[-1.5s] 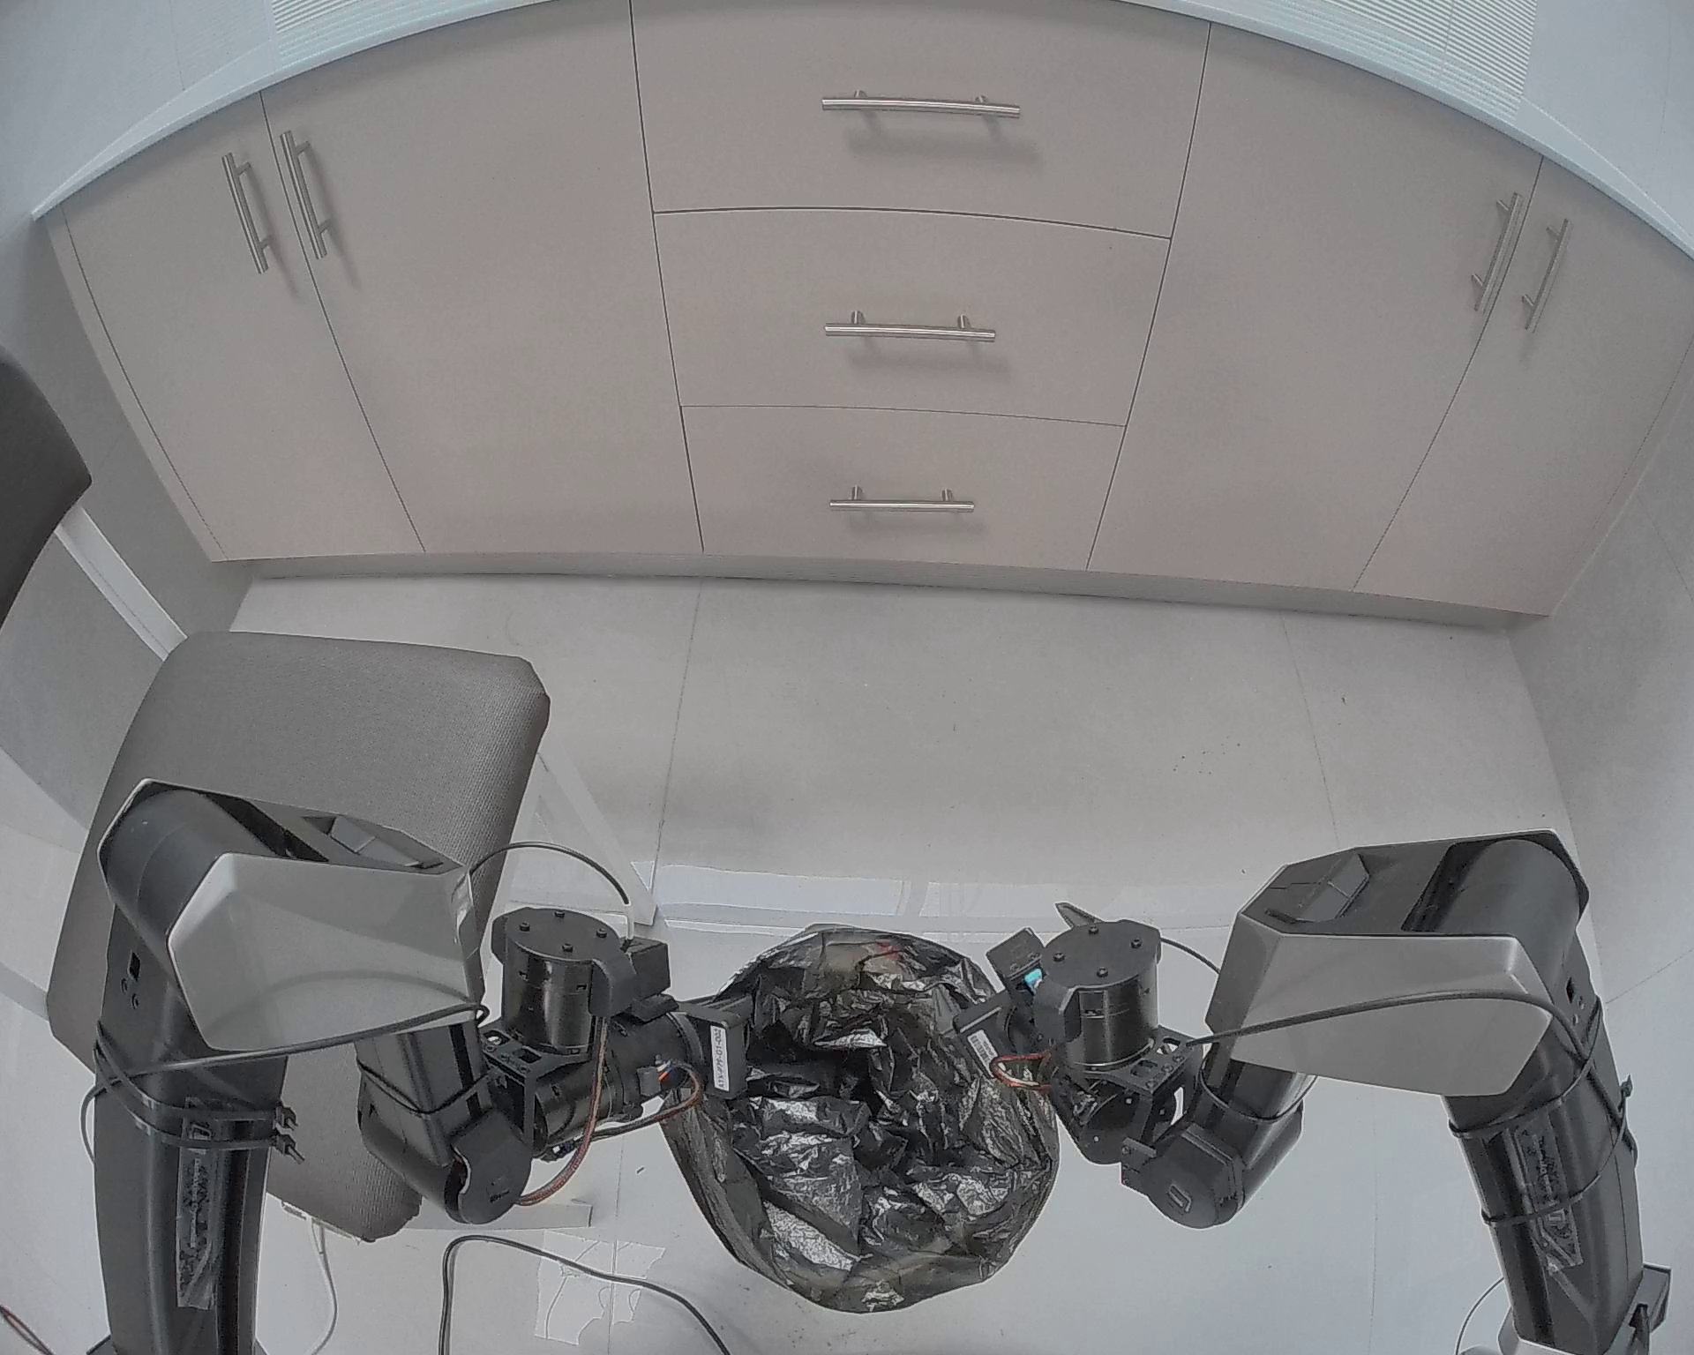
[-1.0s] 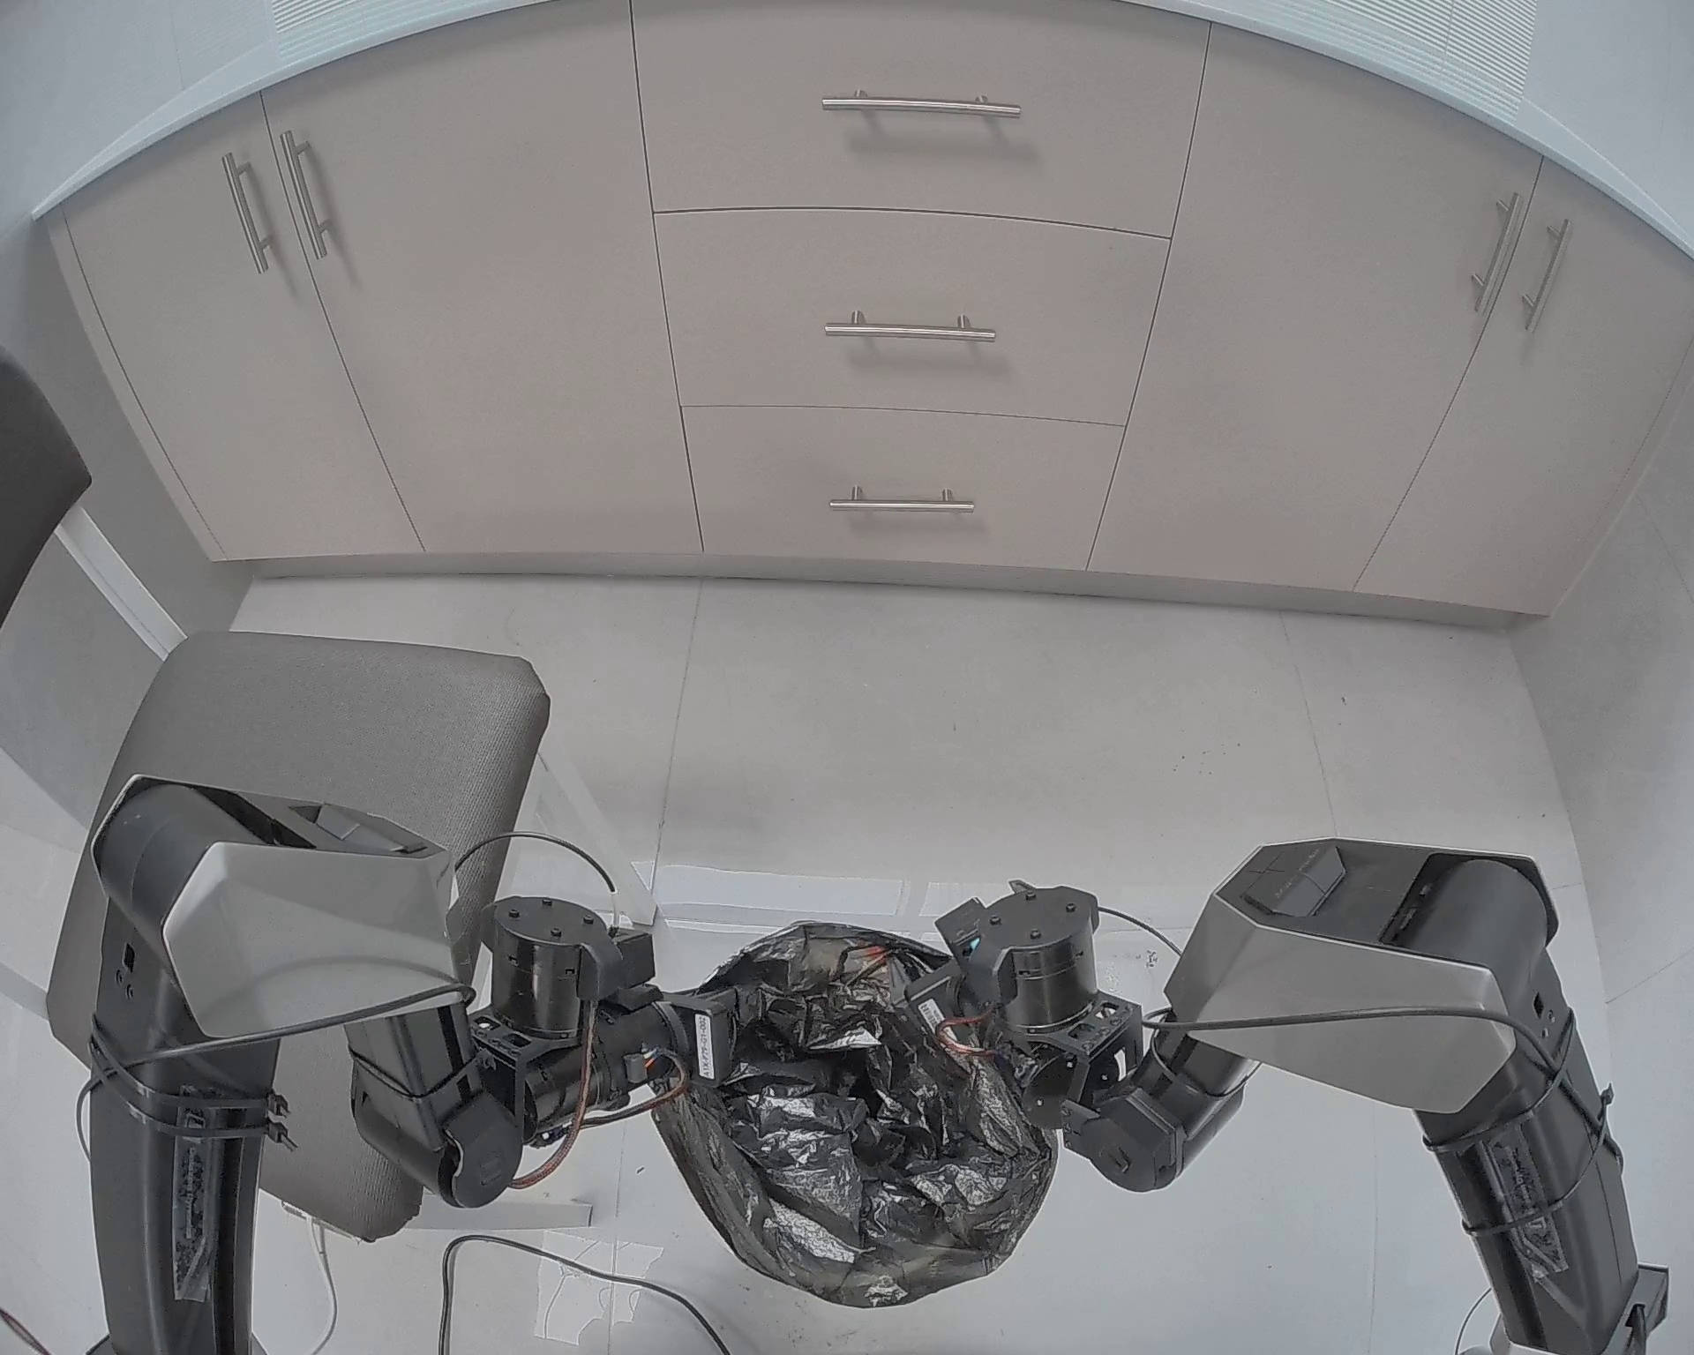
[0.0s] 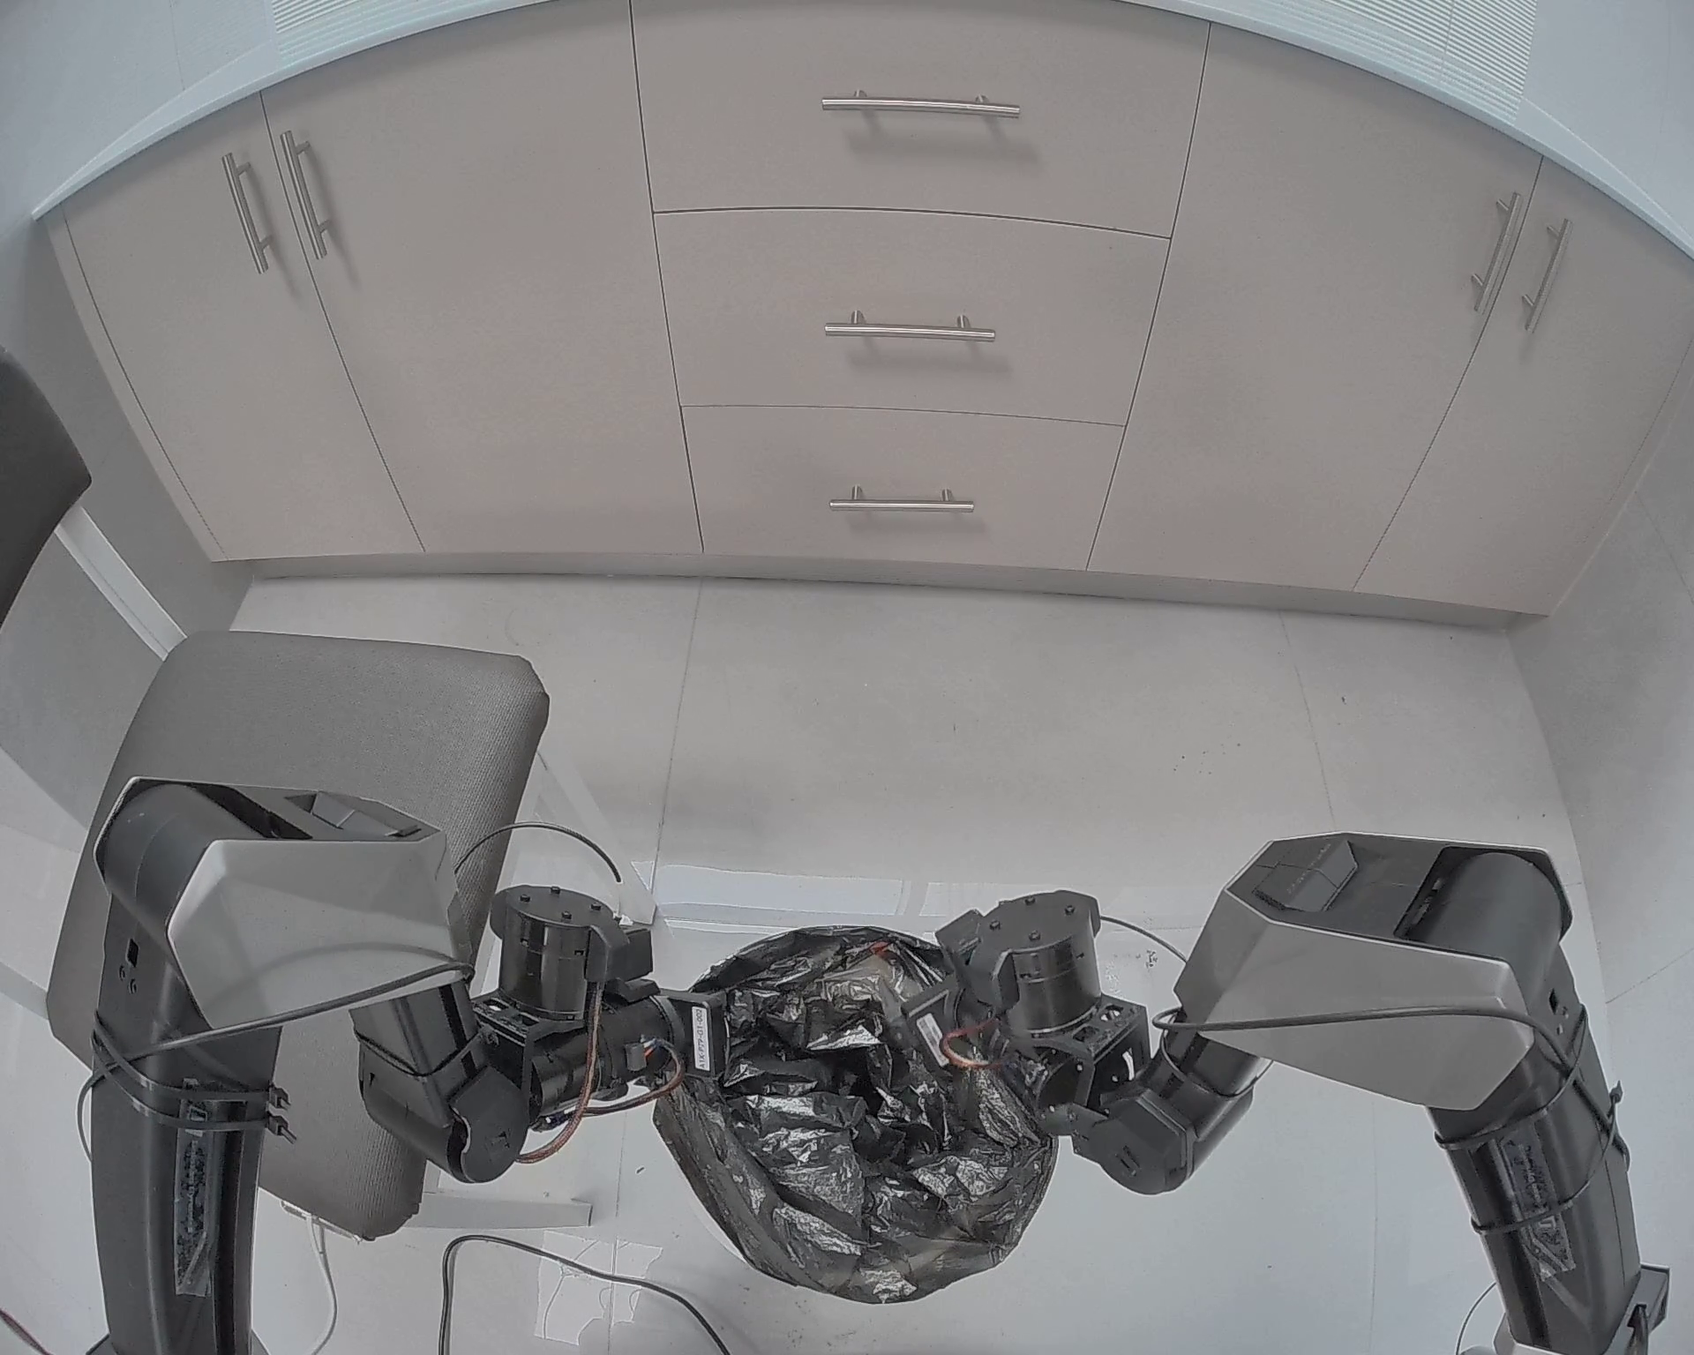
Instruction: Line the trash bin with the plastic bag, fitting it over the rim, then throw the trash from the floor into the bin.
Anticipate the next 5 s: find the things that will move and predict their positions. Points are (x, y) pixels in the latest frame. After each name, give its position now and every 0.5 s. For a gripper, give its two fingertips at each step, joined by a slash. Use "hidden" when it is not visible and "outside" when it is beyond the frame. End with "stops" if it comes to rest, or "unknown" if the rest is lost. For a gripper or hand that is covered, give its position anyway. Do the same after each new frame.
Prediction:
black plastic bag: (855, 1114) (862, 1108) (869, 1102) (876, 1096) stops
small round trash bin: (860, 1120) (867, 1113) (874, 1107) (881, 1101) (881, 1093) stops
robot's left gripper: (712, 993)/(717, 994) (713, 995)/(718, 996) (717, 998)/(722, 999) (750, 1003)/(755, 1004) (735, 996)/(740, 997) (753, 997)/(758, 998) (749, 979)/(755, 980) (730, 963)/(736, 964) (652, 941)/(776, 960) (616, 923)/(737, 939) (595, 939)/(710, 953)
robot's right gripper: (893, 973)/(1005, 905) (902, 1036)/(1005, 963) (929, 1016)/(1035, 950) (955, 993)/(1065, 931) (974, 995)/(1082, 930) (963, 992)/(1072, 928) (960, 987)/(1070, 923) (954, 987)/(1065, 924) stops

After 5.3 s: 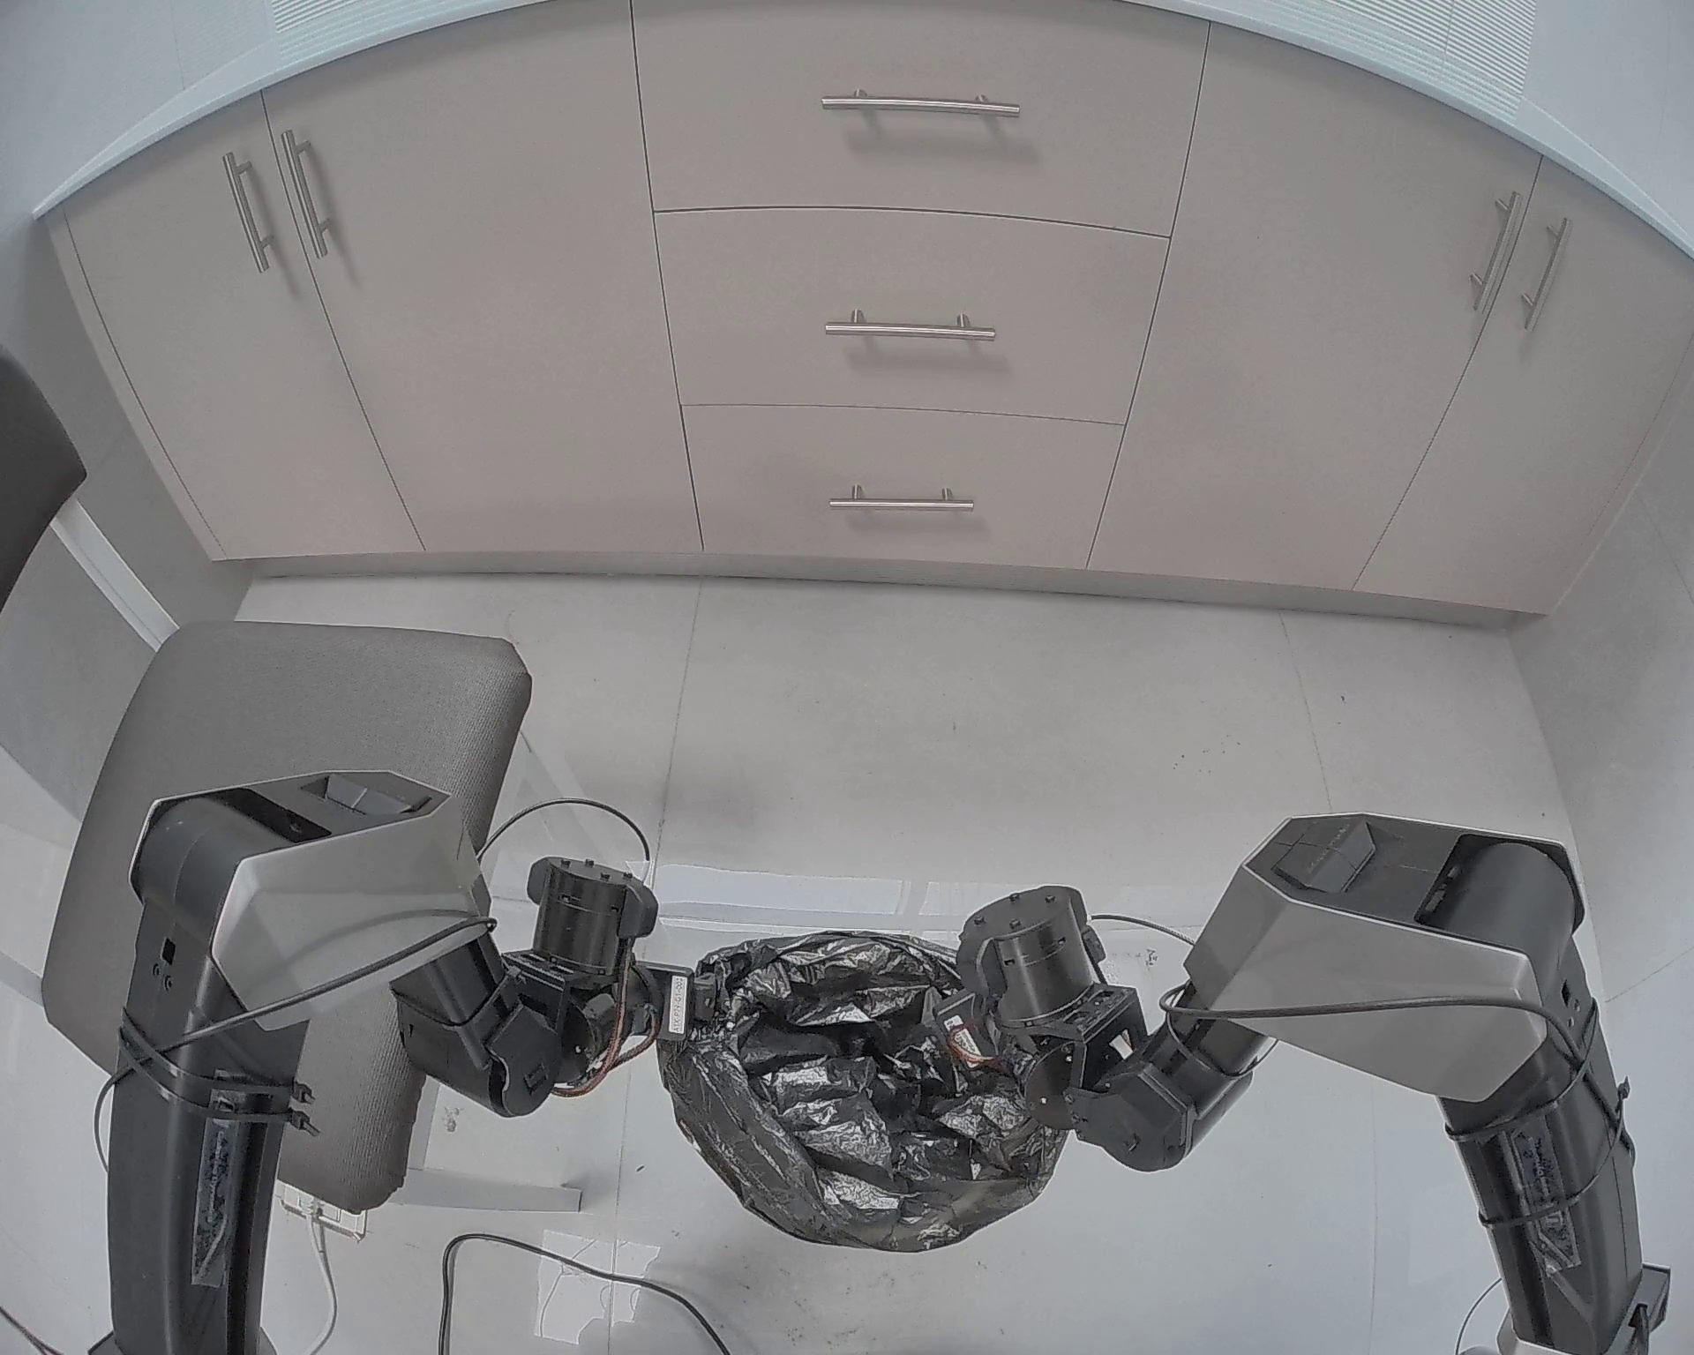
black plastic bag: (865, 1088) (864, 1084) (868, 1072) (883, 1044) (897, 1029) stops
small round trash bin: (871, 1090) (869, 1089) (873, 1078) (889, 1052) (900, 1037) stops
robot's left gripper: (592, 962)/(707, 979) (588, 958)/(704, 967) (590, 951)/(707, 959) (593, 949)/(711, 956) (609, 947)/(728, 950) (664, 985)/(792, 983) (725, 1046)/(857, 1054) (666, 1078)/(791, 1100) (672, 1063)/(799, 1077) (664, 1024)/(798, 1025) (614, 1029)/(744, 1026)
robot's right gripper: (944, 985)/(1055, 922) (939, 994)/(1048, 929) (955, 976)/(1061, 916) (978, 947)/(1087, 894) (992, 910)/(1103, 861) (982, 985)/(1102, 934) (1012, 968)/(1146, 931) (1021, 978)/(1153, 941) (1017, 989)/(1147, 951) stops

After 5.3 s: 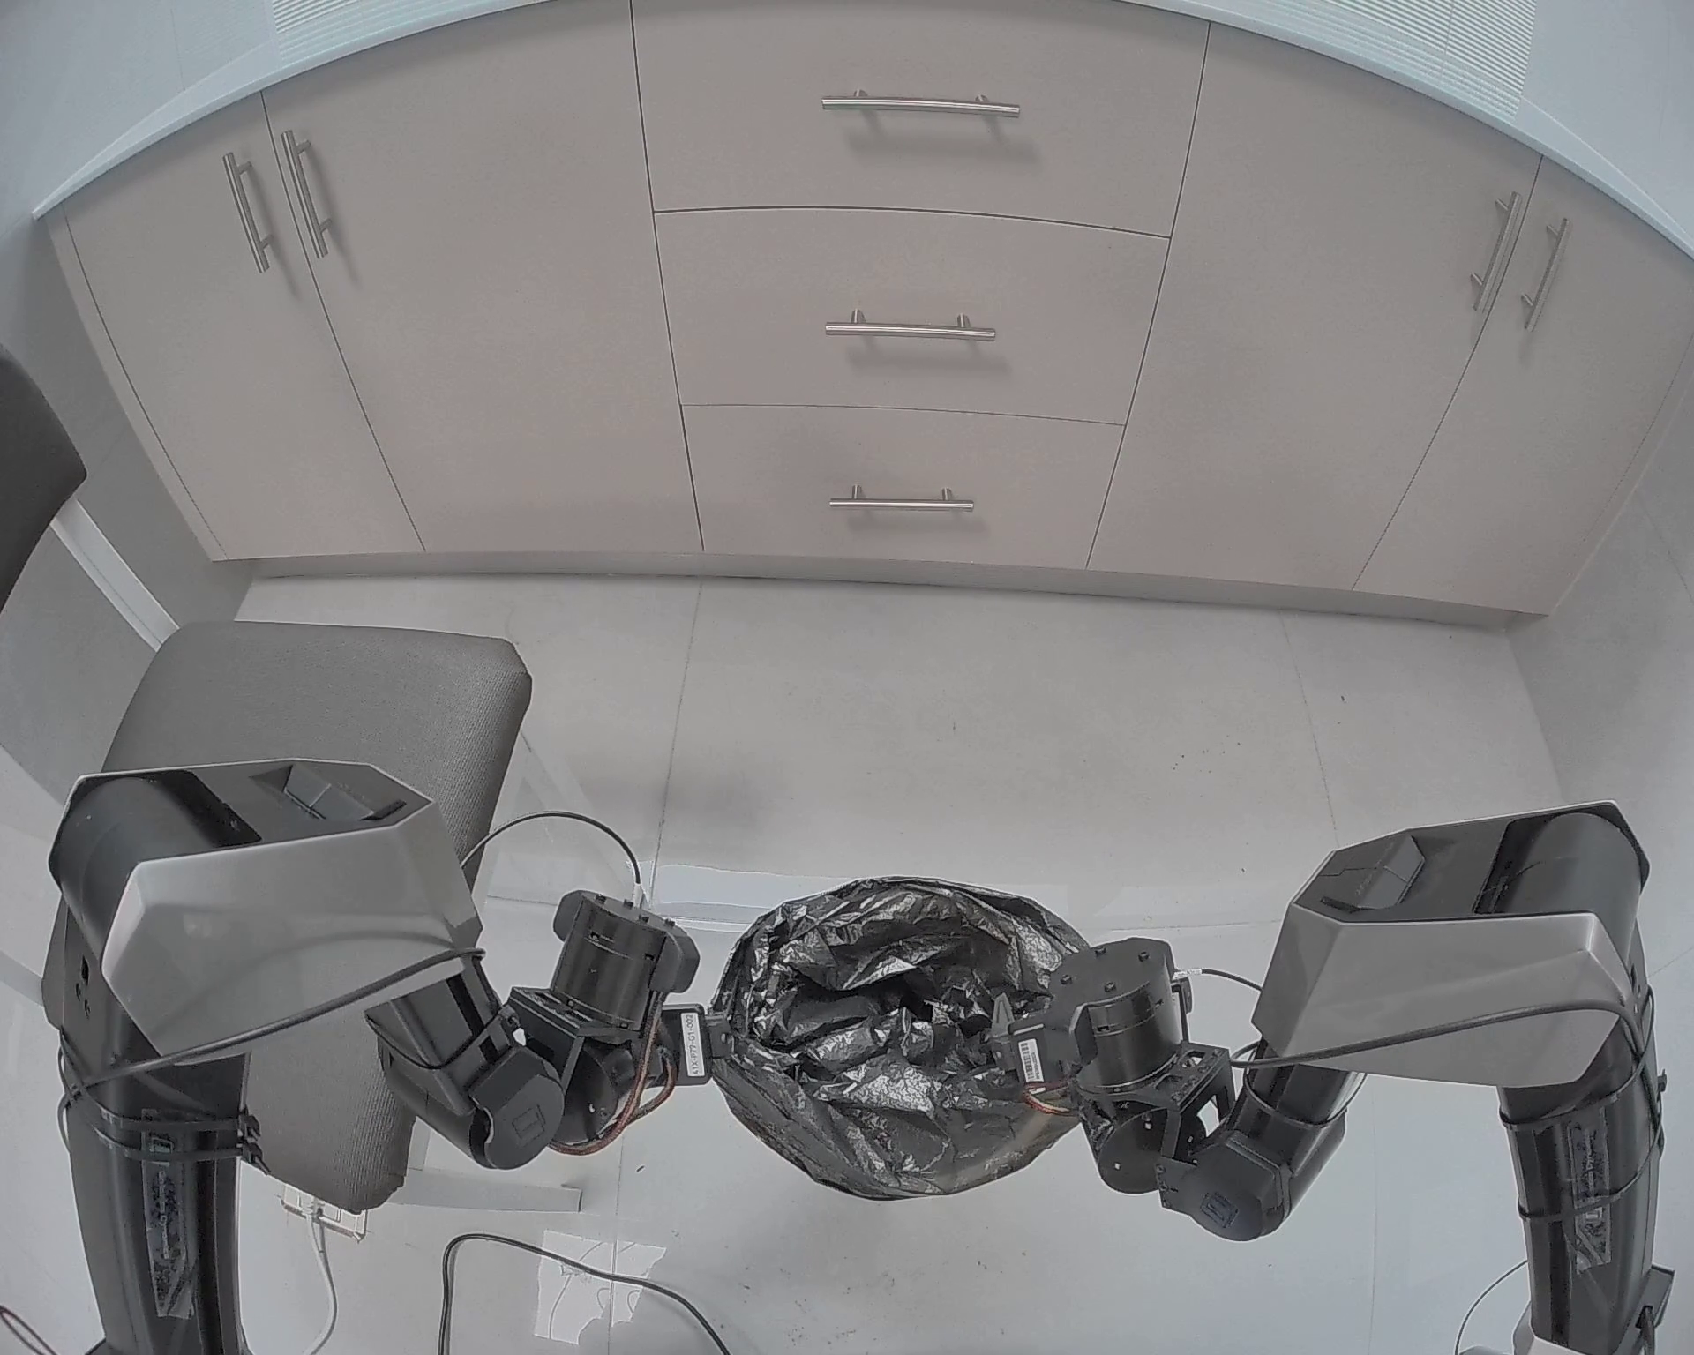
robot's left gripper: (591, 1027)/(717, 1022) (581, 1024)/(703, 1025) (602, 1042)/(721, 1050) (631, 1015)/(749, 1009) (641, 1028)/(755, 1023) stops
robot's right gripper: (1015, 994)/(1143, 957) (1012, 995)/(1140, 957) (1014, 997)/(1142, 960) (1054, 955)/(1180, 922) (1100, 926)/(1223, 893) (1115, 943)/(1232, 911) (1123, 987)/(1240, 944) (1130, 982)/(1241, 936) (1111, 975)/(1216, 928) (1113, 952)/(1214, 906) (1116, 922)/(1220, 877)

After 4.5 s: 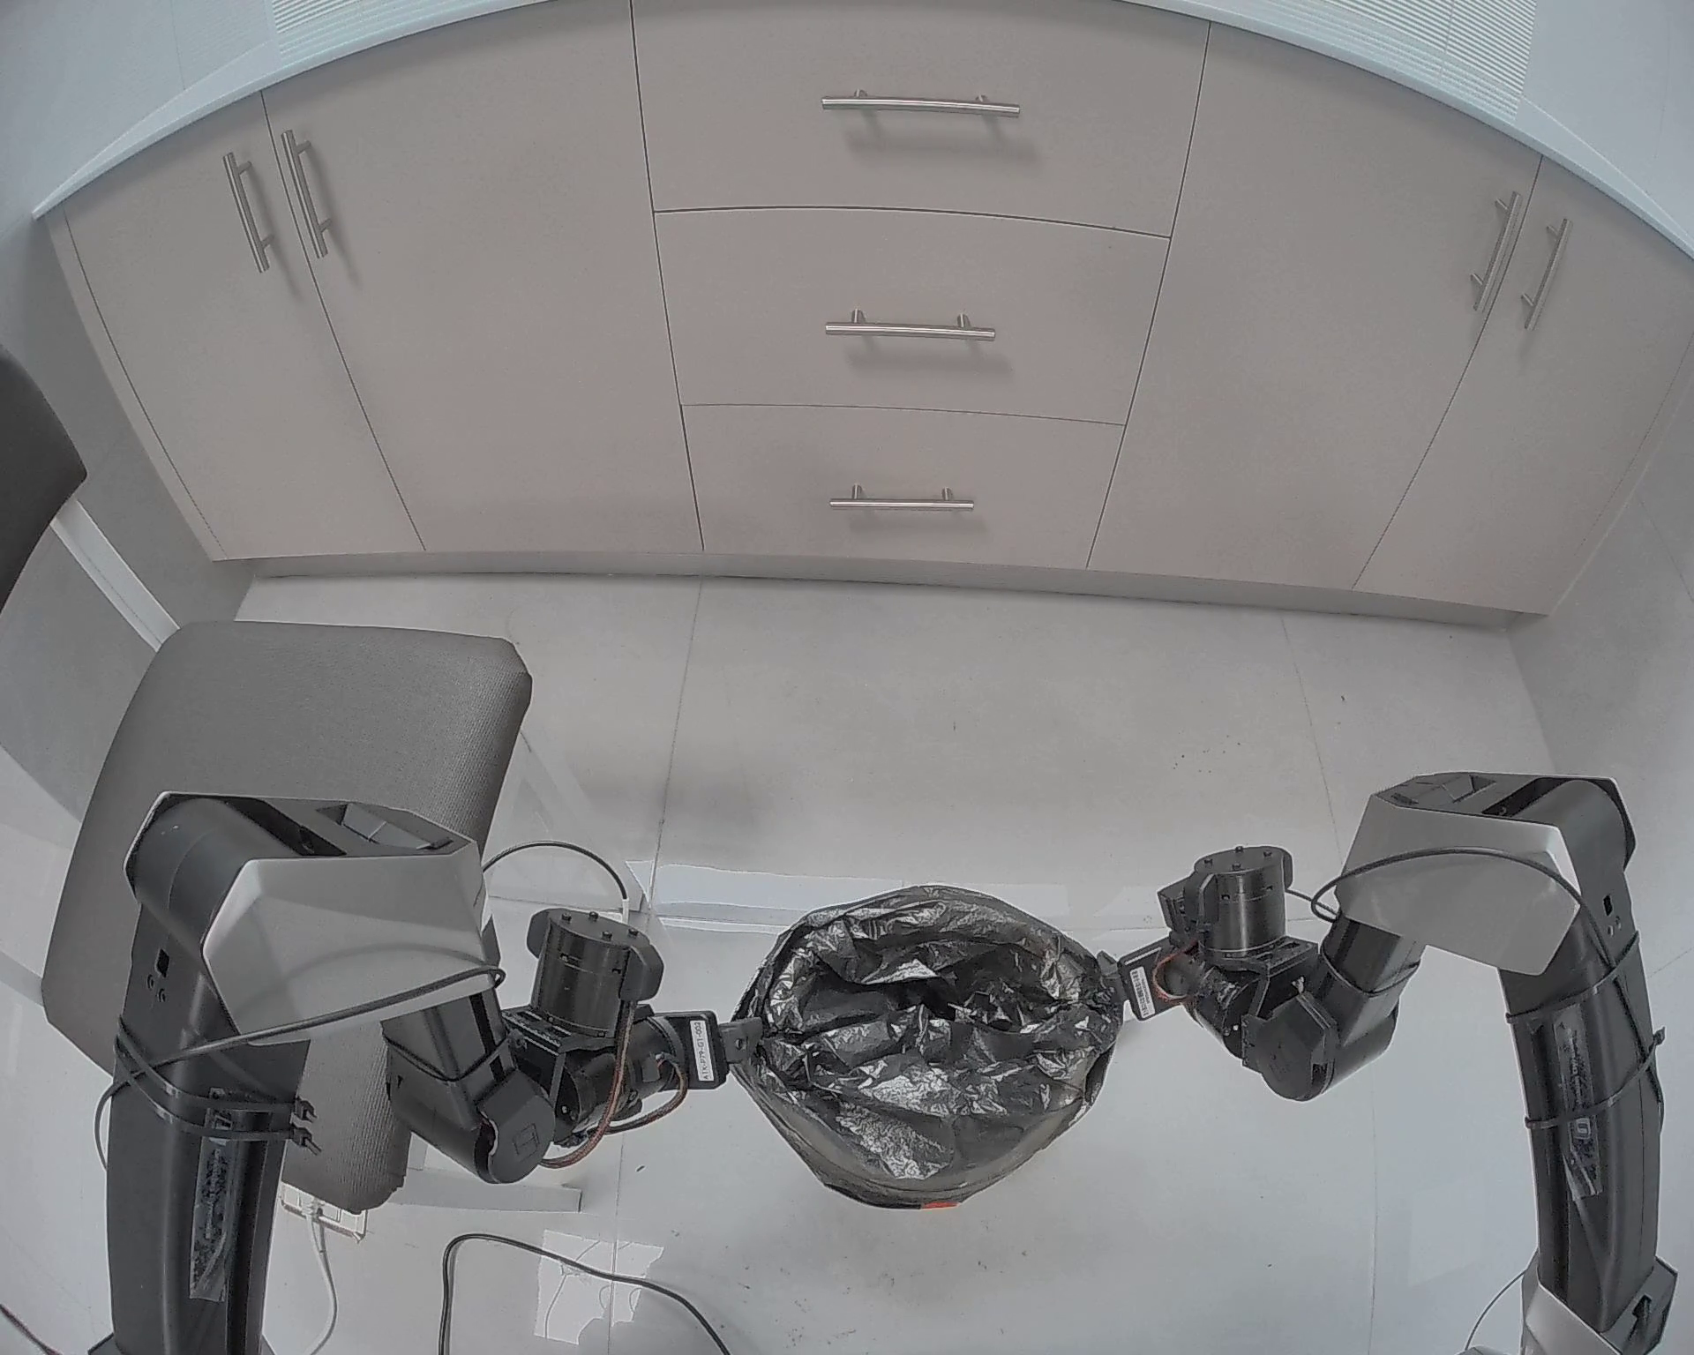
robot's left gripper: (641, 1029)/(754, 1024) (641, 1029)/(754, 1025) (648, 1034)/(763, 1030) (746, 1076)/(876, 1080) (754, 1094)/(883, 1112) (751, 1109)/(878, 1131) (746, 1102)/(873, 1124) (759, 1069)/(891, 1073) (734, 1095)/(861, 1120) (736, 1090)/(865, 1105) (661, 942)/(818, 946)
robot's right gripper: (1113, 952)/(1214, 906) (1116, 922)/(1220, 877) (1015, 930)/(1135, 868) (1025, 915)/(1145, 868) (1025, 917)/(1145, 871) (1024, 918)/(1143, 872) (1022, 917)/(1142, 871) (1022, 917)/(1141, 871) (1021, 919)/(1140, 873) (1019, 924)/(1138, 878) (1068, 880)/(1189, 838)

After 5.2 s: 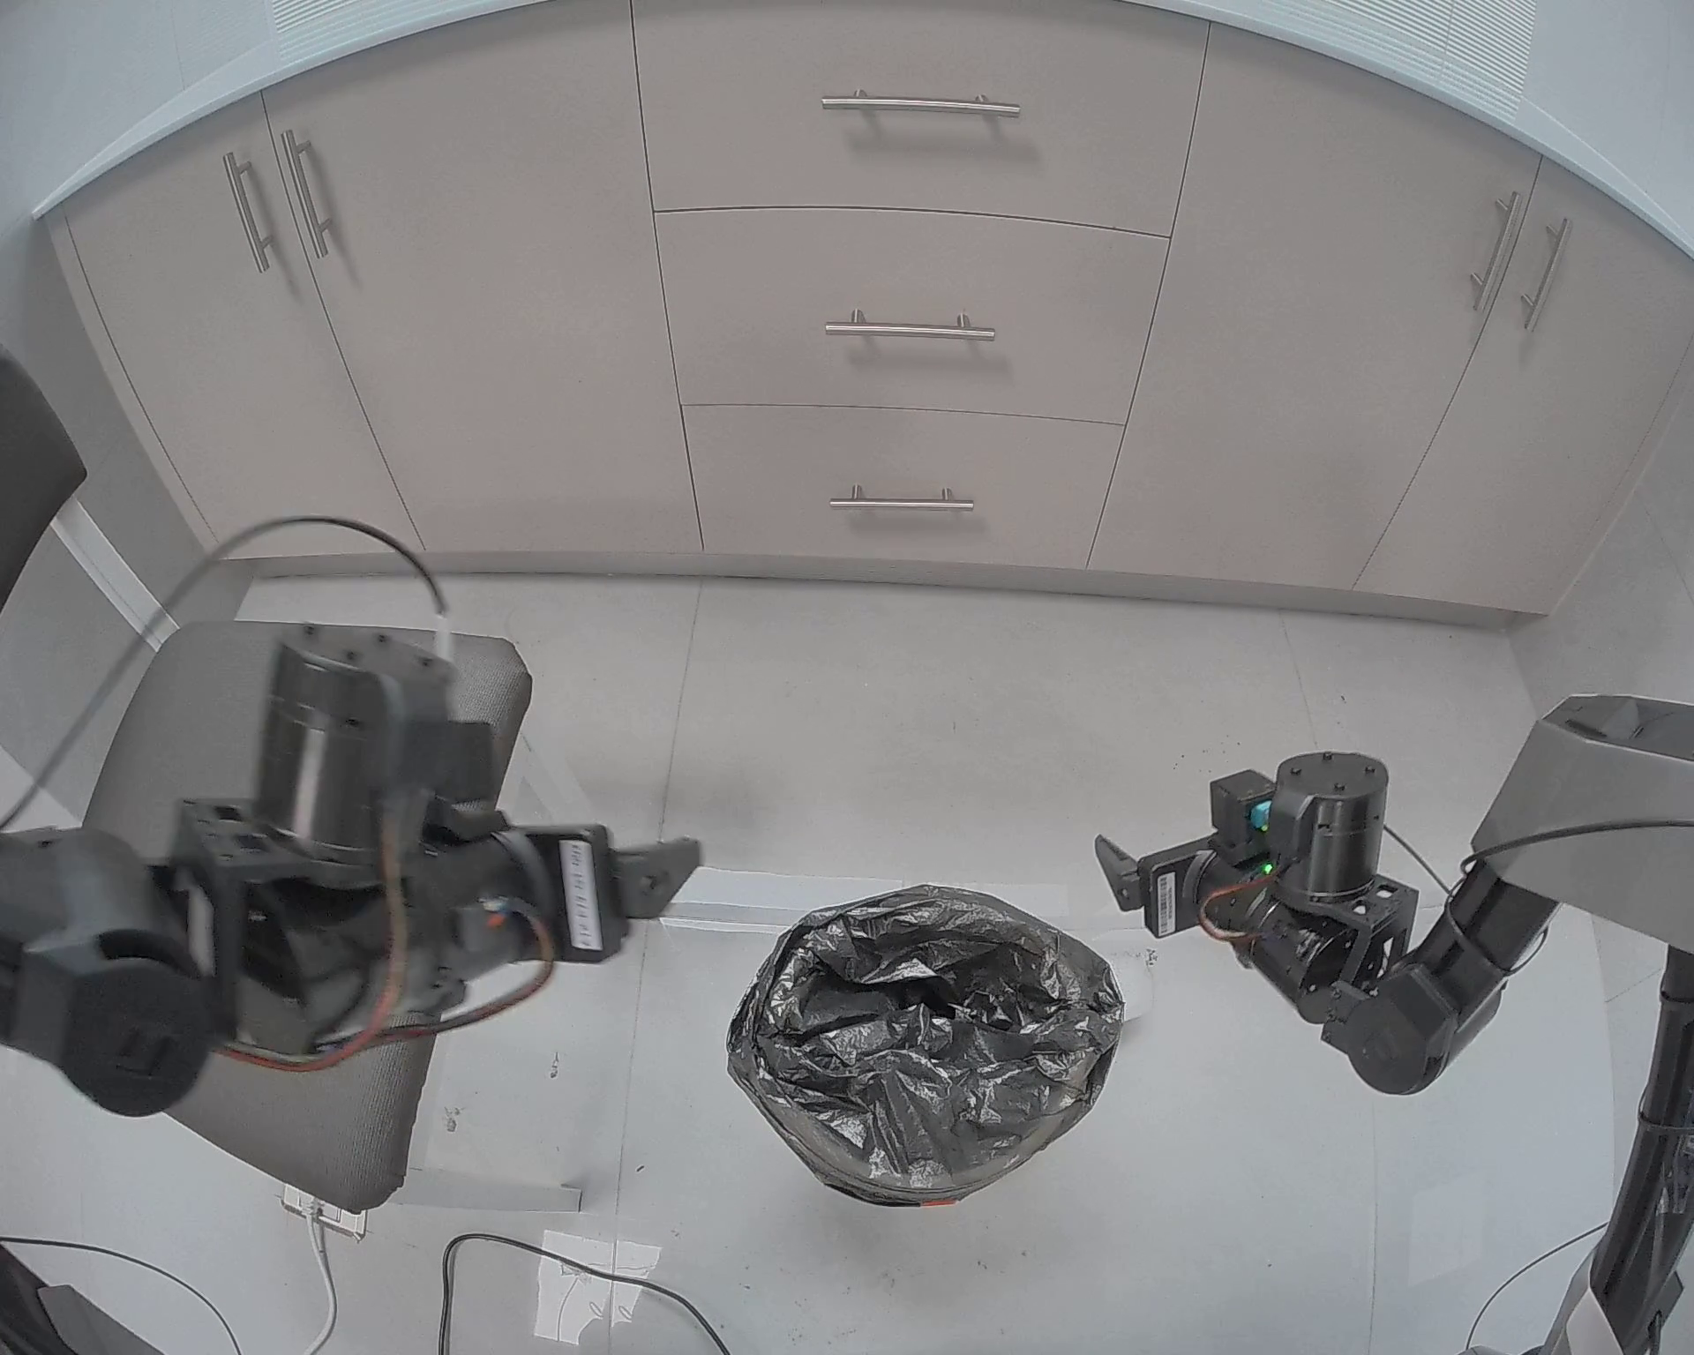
robot's left gripper: (500, 846)/(666, 843) (93, 853)/(206, 835) (40, 1082)/(131, 1083) (6, 1135)/(89, 1123) stops
robot's right gripper: (1118, 830)/(1240, 794) (1189, 666)/(1310, 653) (1174, 498)/(1289, 508) (1146, 559)/(1256, 565) (1138, 562)/(1247, 566) (1128, 950)/(1213, 905) (1119, 1041)/(1201, 997) (1121, 1053)/(1204, 1011) (1103, 1070)/(1190, 1036) (1100, 1041)/(1188, 1015) (1092, 1010)/(1181, 986)

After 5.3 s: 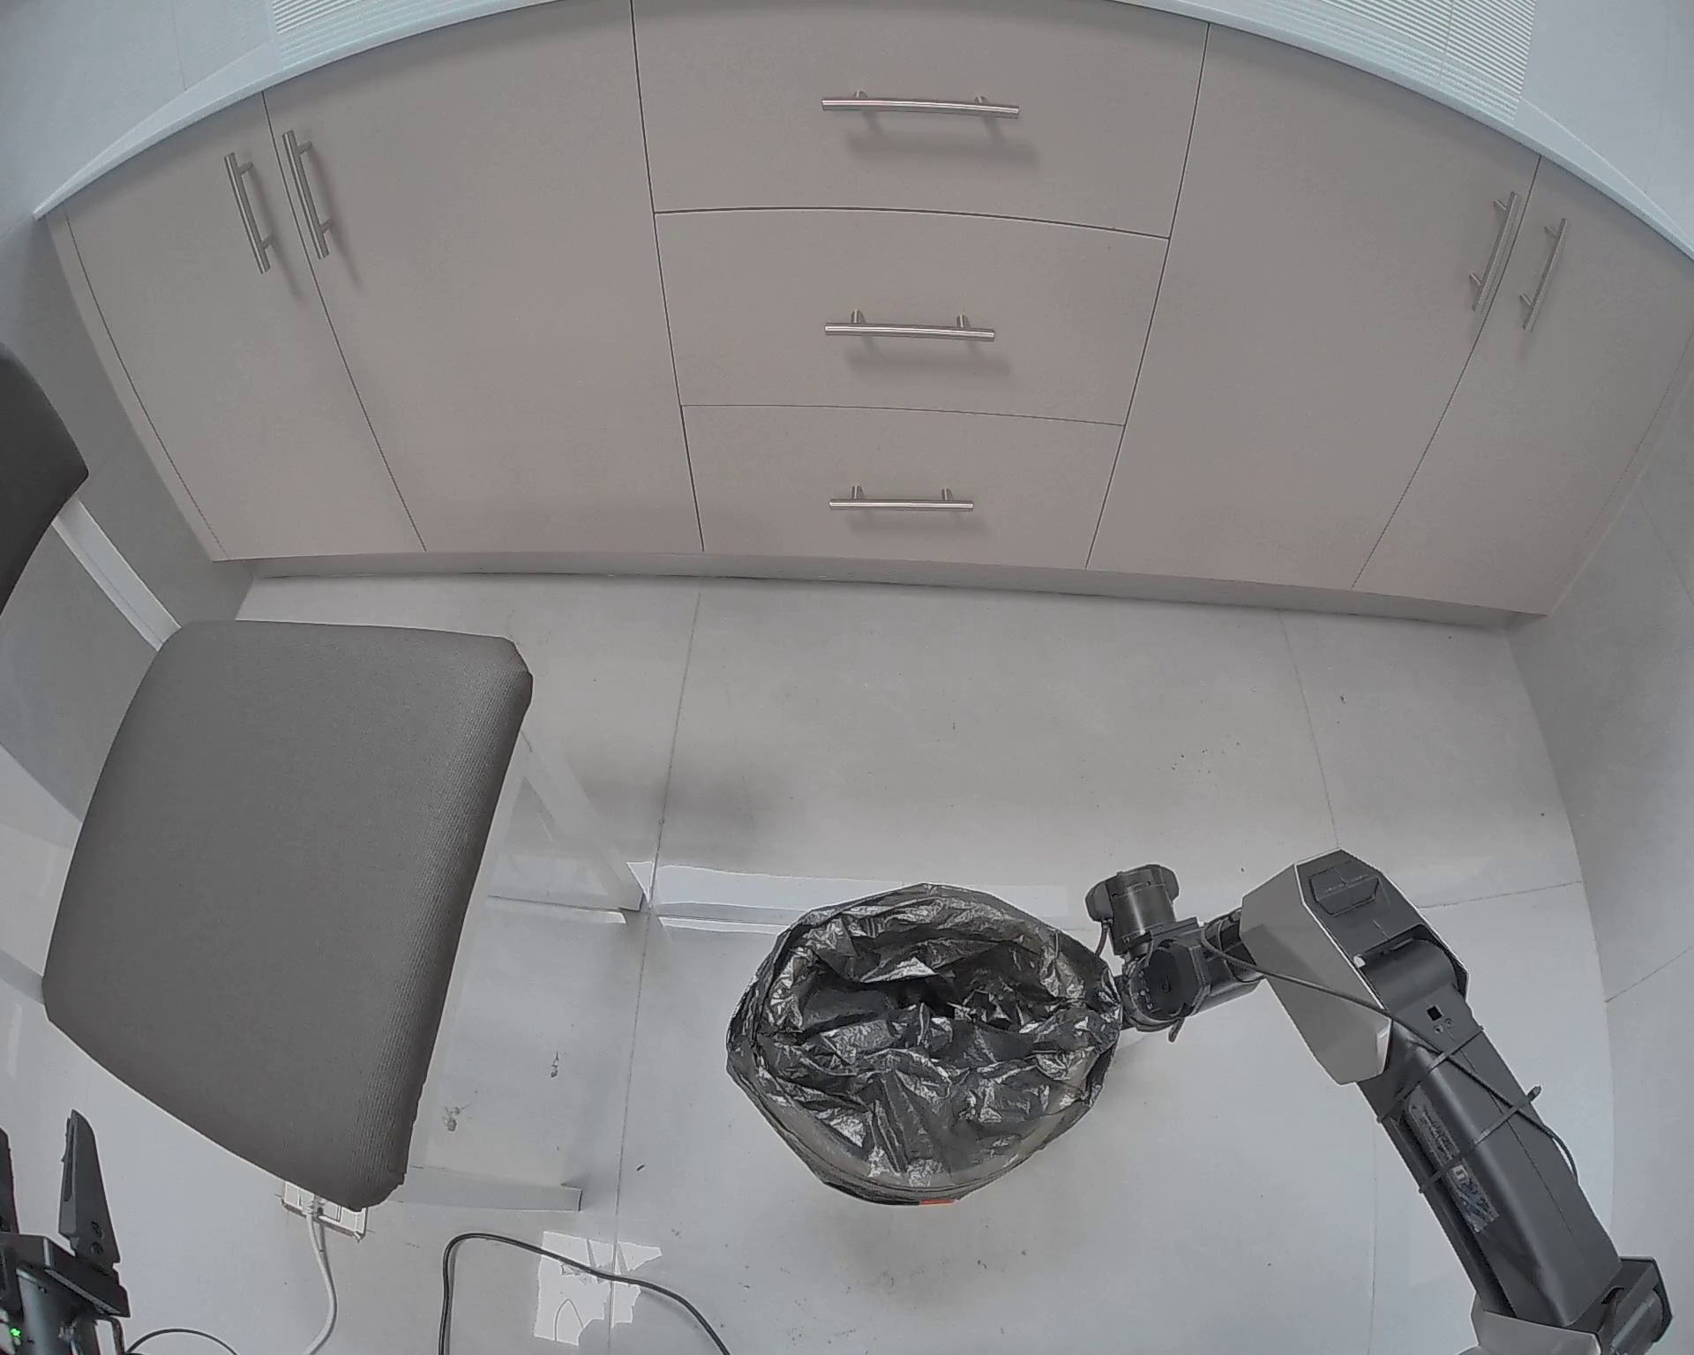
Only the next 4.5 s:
robot's left gripper: (3, 1136)/(79, 1121) (3, 1136)/(79, 1121) (3, 1136)/(78, 1120) outside/(72, 1118) (38, 1126)/(149, 1164) (72, 1137)/(192, 1198) stops
robot's right gripper: (1092, 1009)/(1181, 985) (1126, 1017)/(1155, 1009) (1134, 1010)/(1156, 1004) (1166, 866)/(1189, 859) (1070, 758)/(1098, 745) (894, 830)/(921, 806) (912, 986)/(930, 956) (910, 1033)/(926, 1004) (893, 1053)/(911, 1020) (856, 1092)/(918, 986)

